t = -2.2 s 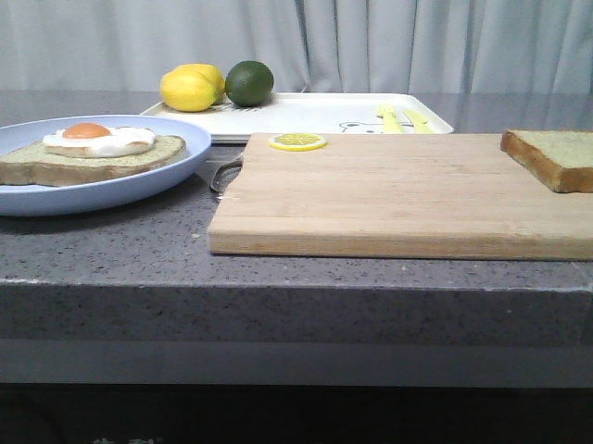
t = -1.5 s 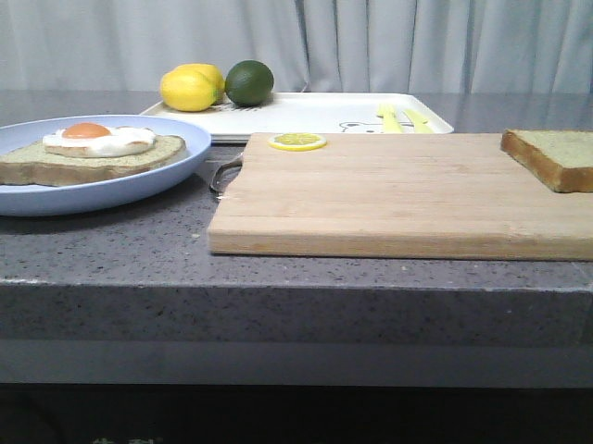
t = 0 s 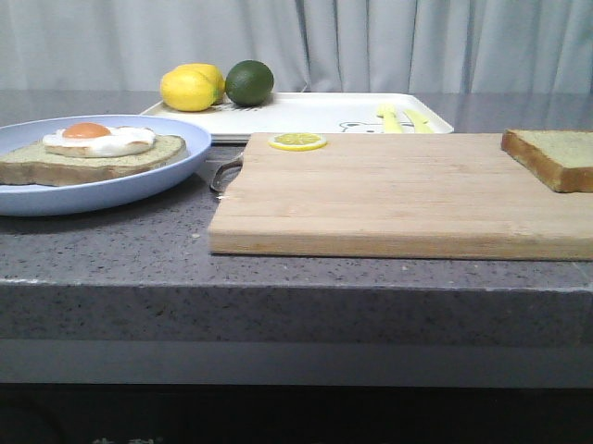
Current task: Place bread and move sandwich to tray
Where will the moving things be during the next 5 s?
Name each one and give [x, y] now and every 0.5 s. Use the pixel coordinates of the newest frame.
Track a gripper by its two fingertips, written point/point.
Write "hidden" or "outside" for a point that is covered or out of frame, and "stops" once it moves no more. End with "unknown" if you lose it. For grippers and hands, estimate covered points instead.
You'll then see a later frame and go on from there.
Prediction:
plain bread slice: [571, 160] [571, 160] [571, 160] [571, 160] [571, 160] [569, 160] [561, 157] [538, 99] [375, 11] [111, 1] [42, 34]

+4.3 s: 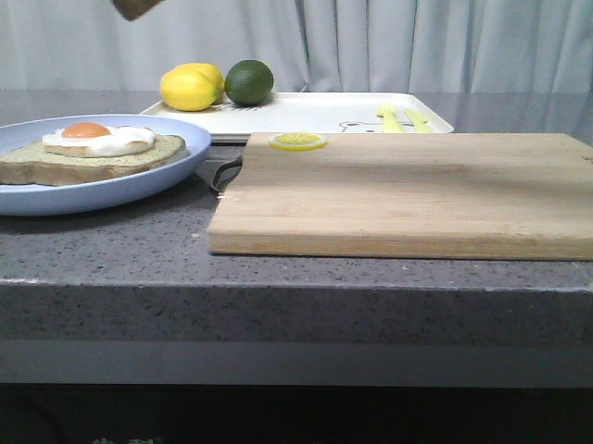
plain bread slice: [162, 0] [33, 3] [56, 82] [72, 95] [82, 106] [89, 117] [92, 121] stops
right gripper: outside outside [105, 34]/[124, 53] [109, 46]/[132, 74] outside outside outside outside outside outside outside

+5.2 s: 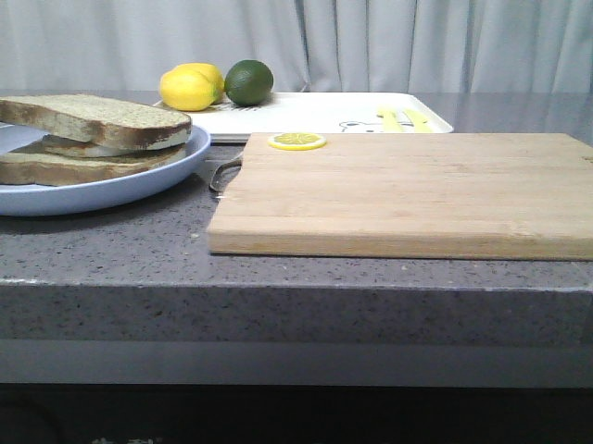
plain bread slice: [92, 121] [92, 121] [95, 119] [147, 70] [199, 22] [220, 50] [230, 78] stops
blue plate: [82, 166] [82, 166] [85, 163] [136, 113] [188, 63] [209, 86] [218, 109] stops
bread slice with egg: [90, 161] [90, 161] [93, 160] [145, 109] [197, 59] [217, 82] [226, 105] stops
fried egg: [98, 141] [98, 141] [101, 139] [154, 91] [206, 43] [226, 68] [234, 94] stops
left gripper: outside outside outside outside [122, 58]/[107, 68] [136, 85]/[124, 96] [147, 87]/[132, 101] [151, 54]/[125, 71] outside outside outside

